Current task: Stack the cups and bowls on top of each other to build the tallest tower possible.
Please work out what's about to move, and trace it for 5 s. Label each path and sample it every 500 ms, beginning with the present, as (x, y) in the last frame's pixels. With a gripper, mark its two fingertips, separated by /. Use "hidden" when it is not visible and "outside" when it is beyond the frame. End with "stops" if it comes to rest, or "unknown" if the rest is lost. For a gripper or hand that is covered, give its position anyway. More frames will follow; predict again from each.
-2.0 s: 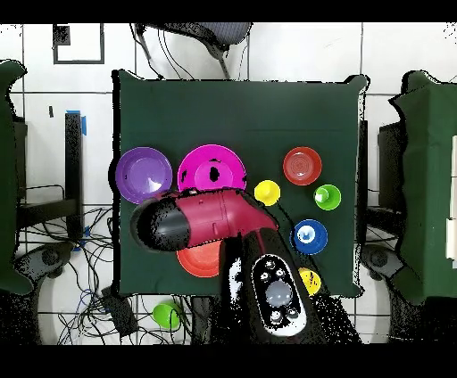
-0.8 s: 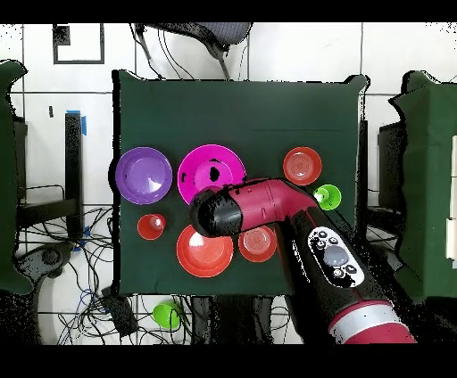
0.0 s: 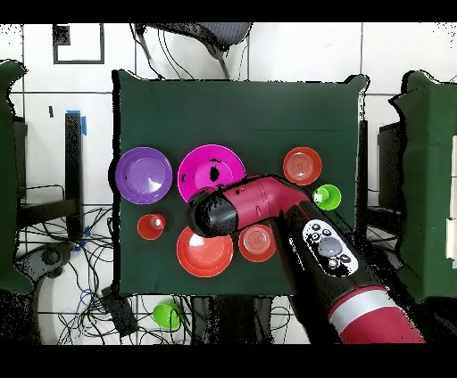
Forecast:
gripper: (204, 200)/(216, 193) (206, 199)/(218, 191) (210, 197)/(223, 190) (210, 197)/(222, 189) (209, 196)/(222, 189) (215, 200)/(227, 193) (219, 203)/(231, 195) (224, 205)/(236, 197) (230, 213)/(241, 205) (229, 223)/(240, 215) (220, 225)/(230, 217)

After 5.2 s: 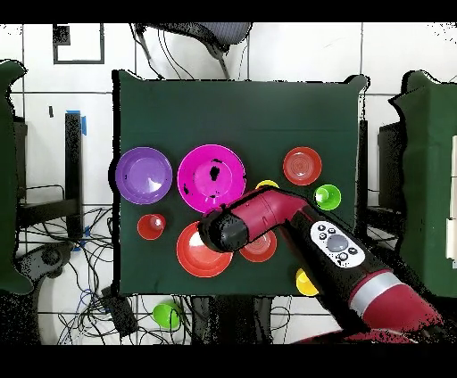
large magenta bowl: (211, 179) (215, 181) (216, 184) (216, 184) (216, 177) (216, 170) stops
gripper: (213, 223)/(223, 215) (199, 225)/(210, 217) (199, 227)/(209, 219) (200, 228)/(210, 219) (208, 230)/(218, 222) (221, 235)/(232, 226) (222, 237)/(232, 228) (221, 235)/(231, 226) (219, 230)/(230, 221) (218, 231)/(227, 222) (221, 231)/(231, 222)

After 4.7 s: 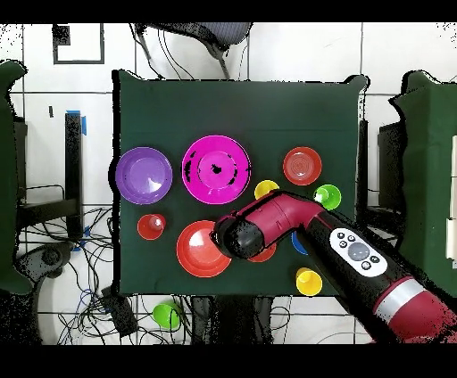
large red-orange bowl: (205, 249) (205, 249) (203, 251) (197, 256) (195, 258) (192, 261) (190, 262) (191, 250) (190, 230) (186, 213) (197, 190)
gripper: (220, 231)/(229, 222) (222, 232)/(231, 223) (211, 241)/(220, 231) (204, 247)/(213, 237) (203, 247)/(212, 238) (205, 243)/(206, 242) (204, 243)/(204, 243) (206, 233)/(206, 233) (211, 213)/(211, 213) (206, 199)/(206, 199) (216, 176)/(216, 176)

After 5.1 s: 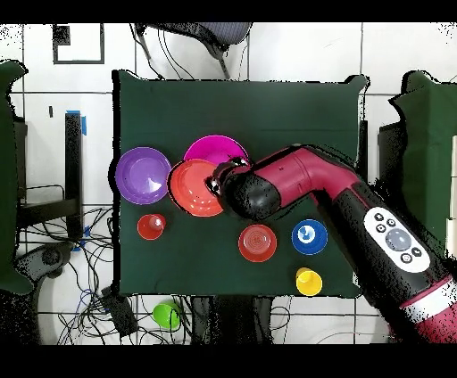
large red-orange bowl: (198, 188) (204, 172) (200, 163) (194, 166) (199, 171) (216, 169) stops
gripper: (220, 170)/(220, 170) (228, 154)/(228, 154) (221, 146)/(221, 146) (213, 148)/(213, 148) (213, 152)/(213, 152) (208, 159)/(218, 148) (210, 158)/(219, 147) (213, 156)/(222, 145) (232, 160)/(241, 148) (254, 162)/(261, 148) (254, 156)/(261, 142)

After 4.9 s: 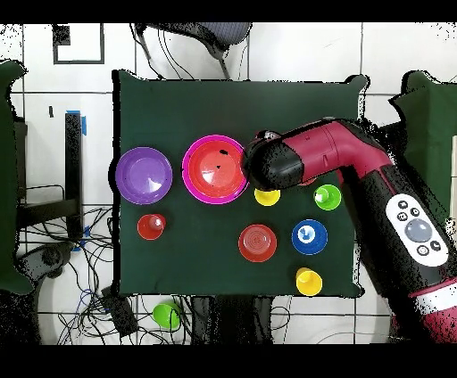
gripper: (254, 157)/(261, 143) (257, 152)/(264, 138) (262, 149)/(268, 135) (266, 155)/(271, 141) (267, 161)/(271, 147) (268, 167)/(272, 153) (271, 179)/(275, 166) (269, 183)/(272, 169) (270, 185)/(274, 171) (276, 190)/(279, 177) (271, 197)/(274, 184)

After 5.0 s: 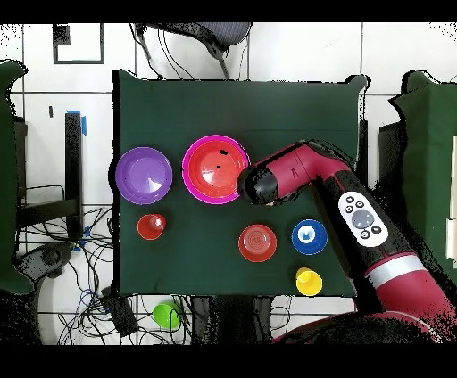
yellow cup: (267, 193) (265, 201) (264, 205) (263, 205) (255, 202) (245, 196) (239, 192) (232, 190) hidden hidden hidden
gripper: (273, 195)/(276, 182) (268, 201)/(271, 188) (264, 197)/(264, 196) (264, 197)/(264, 197) (258, 194)/(258, 194) (247, 185)/(247, 185) (244, 180)/(244, 180) (234, 178)/(234, 178) (212, 158)/(212, 158) (206, 159)/(206, 159) (206, 170)/(206, 170)

